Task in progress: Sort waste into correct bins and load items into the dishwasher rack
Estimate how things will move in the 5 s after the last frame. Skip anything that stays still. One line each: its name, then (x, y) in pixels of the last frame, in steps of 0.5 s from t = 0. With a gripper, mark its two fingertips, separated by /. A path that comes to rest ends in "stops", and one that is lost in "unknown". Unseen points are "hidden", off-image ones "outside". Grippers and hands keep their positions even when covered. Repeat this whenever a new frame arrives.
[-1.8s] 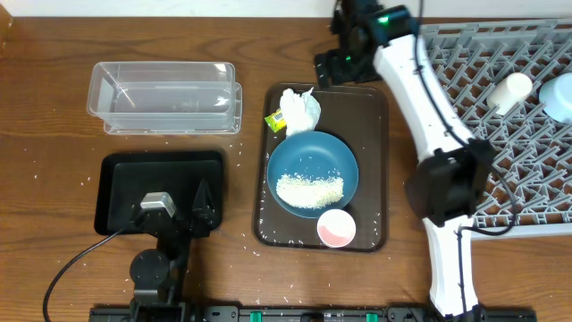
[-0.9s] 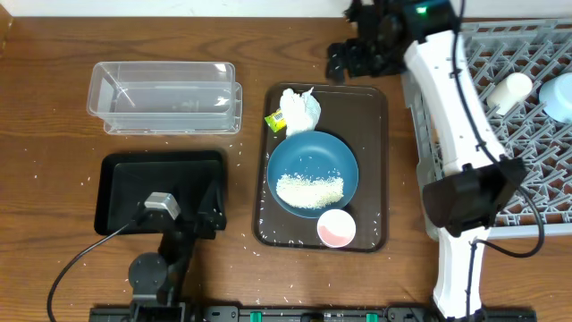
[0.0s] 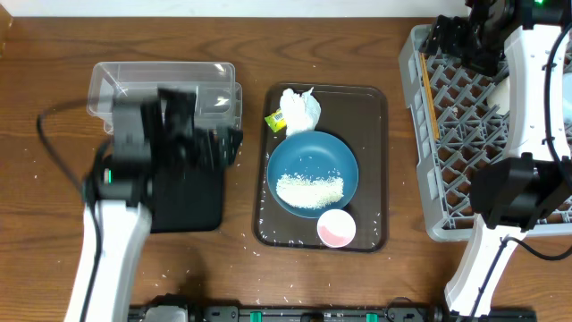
crumpled white napkin: (300, 111) (300, 111) (300, 111) (300, 111) (302, 112) (303, 112) (300, 92) (243, 94) (187, 102) stops
robot's left gripper: (205, 126)/(242, 130) (259, 120)/(293, 123) (284, 108)/(318, 119) (283, 101)/(309, 105) (294, 107)/(311, 109) (305, 109)/(306, 109) (296, 75)/(297, 76) (205, 47)/(208, 46) (167, 56)/(189, 50) (265, 77)/(286, 80) (283, 103)/(302, 111)

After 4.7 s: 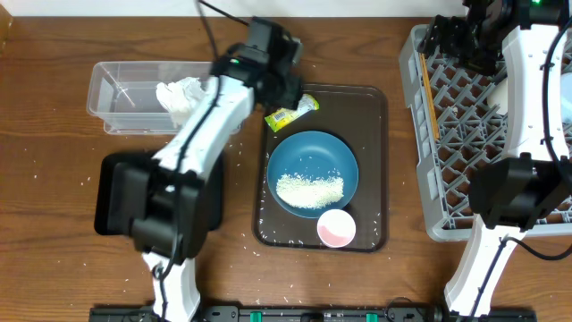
yellow-green snack wrapper: (291, 112) (292, 111) (293, 111) (292, 92) (215, 72) (187, 96) (170, 110) stops
robot's left gripper: (280, 90)/(301, 96) (283, 105)/(302, 113) (288, 114)/(294, 116) (286, 90)/(287, 90) (201, 58)/(202, 57) (165, 74)/(188, 57) (164, 74)/(188, 55) (102, 89)/(132, 62) (61, 126)/(90, 93) (54, 128)/(85, 96) (54, 129)/(85, 96)
robot's right gripper: (418, 51)/(460, 66) (418, 50)/(460, 66) (418, 50)/(460, 66) (418, 50)/(460, 66) (418, 50)/(460, 66) (418, 50)/(460, 66) (418, 50)/(460, 66) (418, 50)/(460, 66) (418, 50)/(460, 66) (394, 57)/(431, 75) (309, 149)/(352, 135)

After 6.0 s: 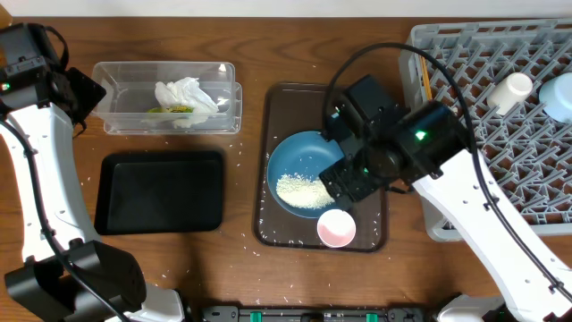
pink cup: (336, 228) (336, 228) (336, 228) hidden hidden hidden hidden (489, 103) (490, 111) (484, 108) (484, 108)
robot's right gripper: (336, 199)/(373, 173) (324, 233)/(350, 213) (317, 249)/(338, 232) (318, 249)/(337, 237) (322, 241)/(324, 240) (324, 225)/(324, 225) (390, 127)/(390, 127) (499, 92)/(502, 94) (529, 103)/(535, 108) (485, 97)/(502, 108) (343, 122)/(381, 114)

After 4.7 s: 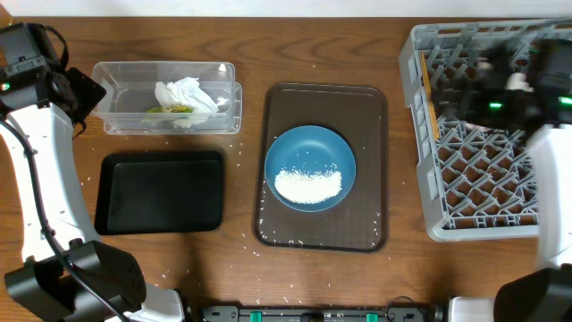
robot's left gripper: (54, 129)/(85, 96) (54, 129)/(86, 96) (54, 129)/(86, 96) (54, 129)/(86, 96) (54, 129)/(86, 96) (70, 134)/(99, 100) (224, 82)/(253, 65) (309, 129)/(348, 139) (321, 133)/(360, 147) (334, 159)/(364, 167) (336, 164)/(364, 171)
robot's right gripper: (420, 100)/(448, 107) (312, 134)/(350, 122) (288, 159)/(327, 142) (395, 60)/(452, 60) (517, 71)/outside stops

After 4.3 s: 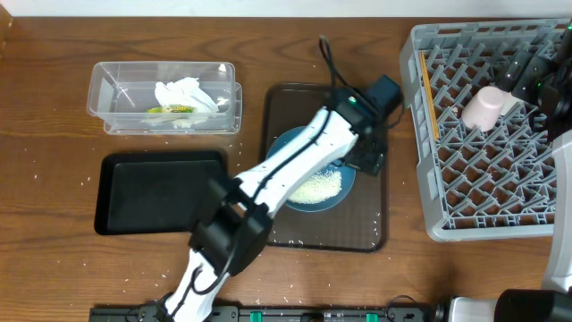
blue bowl: (310, 168) (310, 168) (310, 168) (310, 168) (305, 168) (300, 169) (286, 154) (230, 140) (209, 146) (198, 145) (187, 144)
pile of white rice: (307, 186) (307, 186) (307, 186) (307, 186) (304, 186) (301, 188) (289, 176) (224, 162) (204, 166) (189, 165) (179, 165)
robot's left gripper: (336, 154)/(369, 167) (332, 161)/(360, 167) (340, 173)/(367, 181) (336, 180)/(356, 187) (340, 184)/(350, 187) (341, 185)/(342, 185) (325, 154)/(326, 154) (270, 120)/(271, 120) (239, 118)/(240, 117) (212, 114)/(213, 113) (192, 111)/(193, 111)

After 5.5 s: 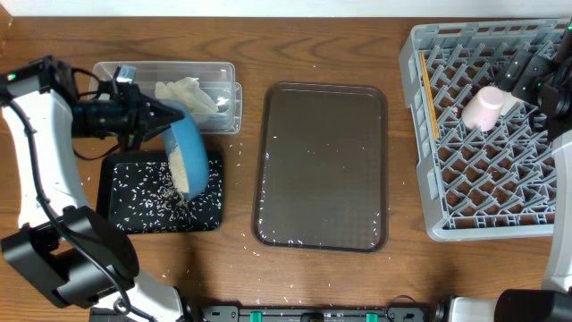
blue bowl: (183, 149) (175, 150) (167, 151) (158, 153) (148, 154) (158, 154) (198, 143) (259, 133) (293, 132) (307, 137) (317, 145)
pile of white rice: (176, 176) (174, 183) (172, 190) (171, 194) stops
robot's left gripper: (180, 117)/(180, 116) (160, 123)/(160, 123) (154, 123)/(154, 122) (140, 123)/(140, 122) (123, 127)/(122, 126) (131, 126)/(131, 125) (183, 121)/(183, 120) (270, 122)/(270, 122) (325, 135)/(326, 135) (347, 153)/(348, 154) (346, 159)/(351, 161)

